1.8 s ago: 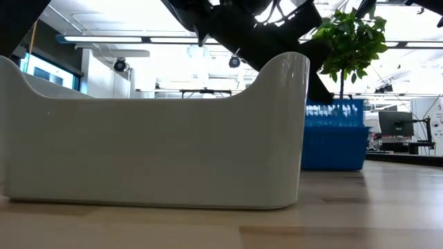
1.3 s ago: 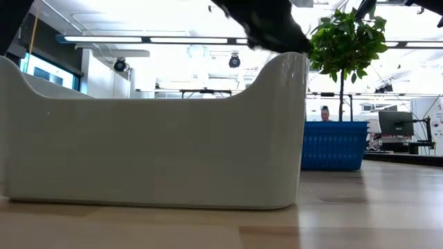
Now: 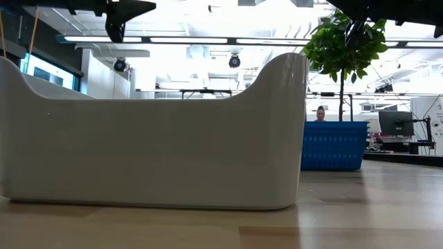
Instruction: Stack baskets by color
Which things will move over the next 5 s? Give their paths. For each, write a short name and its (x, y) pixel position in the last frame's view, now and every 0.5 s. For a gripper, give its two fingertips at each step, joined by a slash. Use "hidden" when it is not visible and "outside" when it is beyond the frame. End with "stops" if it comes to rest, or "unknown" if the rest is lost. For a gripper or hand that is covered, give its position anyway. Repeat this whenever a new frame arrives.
white plastic basket: hidden hidden hidden hidden hidden hidden hidden (99, 98) (128, 69) (159, 81) (166, 95)
robot's left gripper: (156, 4)/outside (155, 2)/(154, 1) (155, 7)/(154, 5) (137, 61)/(137, 56) (114, 112)/(116, 108) (113, 134)/(104, 136) (104, 142)/(104, 142) (130, 108)/(130, 108) (159, 51)/(159, 51) (190, 74)/(190, 74) (185, 95)/(185, 95)
robot's right gripper: (325, 6)/(325, 6) (325, 10)/(325, 10) (325, 10)/(325, 10) (325, 10)/(325, 10) (325, 10)/(325, 10) (325, 12)/(325, 12) (325, 13)/(325, 13) (324, 14)/(324, 15) (324, 15)/(324, 15) (324, 16)/(324, 16) (323, 21)/(323, 21)

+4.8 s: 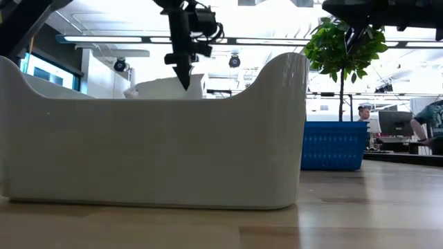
robot's left gripper: (187, 89)/(187, 89) (185, 101)/(185, 101) (181, 109)/(181, 109) (176, 113)/(176, 113) (181, 119)/(181, 119) (191, 97)/(193, 96) (196, 36)/(201, 28) (170, 16)/outside (163, 14)/outside (163, 17)/(162, 2) (161, 4)/(160, 3)
robot's right gripper: (324, 17)/(324, 17) (324, 22)/(324, 22) (324, 21)/(324, 21) (324, 21)/(324, 21) (325, 21)/(325, 21) (326, 20)/(326, 20) (326, 12)/(326, 12) (327, 5)/(327, 5) (327, 2)/(327, 2) (327, 4)/(327, 4) (326, 11)/(326, 11)

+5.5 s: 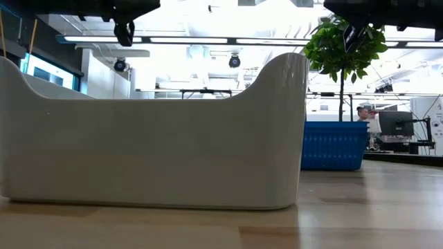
robot's left gripper: (160, 2)/(160, 2) (160, 1)/(160, 1) outside outside outside outside (161, 3)/outside outside (34, 48)/outside outside outside
robot's right gripper: (326, 15)/(326, 15) (327, 13)/(327, 13) (326, 18)/(326, 18) (326, 23)/(326, 23) (326, 24)/(326, 24) (322, 29)/(322, 29) (322, 29)/(322, 29) (322, 29)/(322, 29) (321, 36)/(321, 36) (321, 38)/(321, 38) (321, 42)/(321, 42)

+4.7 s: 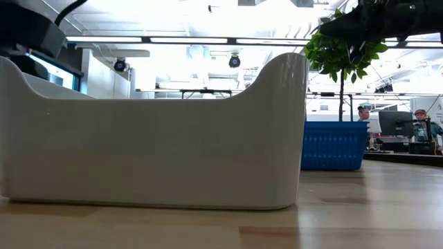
white plastic basket: hidden hidden (14, 29) (84, 21) (159, 70) (161, 103) (158, 116) hidden hidden hidden hidden
robot's left gripper: outside outside outside (122, 13)/(122, 13) (172, 60)/(172, 60) (174, 91)/(174, 91) (171, 103)/(171, 103) (176, 104)/(172, 103) (182, 77)/(184, 72) (196, 32)/(196, 17) (180, 28)/(181, 13)
robot's right gripper: (321, 41)/(321, 41) (321, 44)/(321, 44) (322, 46)/(322, 46) (322, 47)/(322, 47) (322, 50)/(322, 50) (322, 52)/(322, 52) (322, 52)/(322, 52) (323, 51)/(323, 51) (323, 52)/(323, 52) (323, 51)/(323, 51) (321, 41)/(321, 41)

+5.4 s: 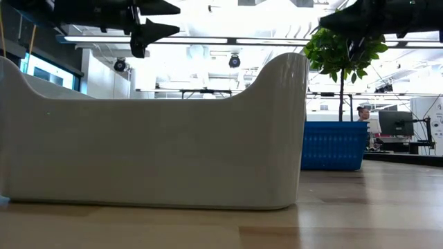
robot's left gripper: (180, 28)/(180, 12) (177, 22)/(176, 5) (156, 4)/outside outside (150, 6)/(150, 6) outside outside outside (151, 1)/(151, 1) stops
robot's right gripper: (321, 33)/(321, 33) (321, 30)/(321, 30) (321, 30)/(321, 30) (321, 30)/(321, 30) (321, 30)/(321, 30) (321, 27)/(319, 36) (323, 21)/(318, 44) (324, 19)/(318, 43) (312, 41)/(308, 64) (283, 71)/(289, 90) (250, 113)/(270, 126)

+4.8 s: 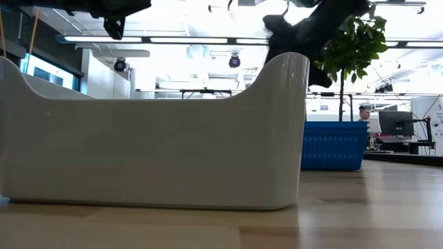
blue perforated basket: (330, 144) (330, 144) (330, 144) (330, 144) (339, 144) (350, 144) (354, 144) stops
blue perforated basket: (330, 149) (330, 149) (330, 149) (330, 149) (339, 149) (350, 149) (354, 149) stops
white plastic basket: hidden hidden hidden hidden hidden (251, 97) (261, 83) (279, 83) hidden hidden hidden
robot's right gripper: (262, 94)/(278, 110) (246, 125)/(267, 135) (256, 125)/(277, 129) (252, 139)/(271, 142) (263, 141)/(264, 141) (269, 101)/(269, 101) (298, 73)/(298, 73) (305, 84)/(305, 84) (306, 89)/(306, 89) (298, 101)/(298, 101) (298, 115)/(298, 115)

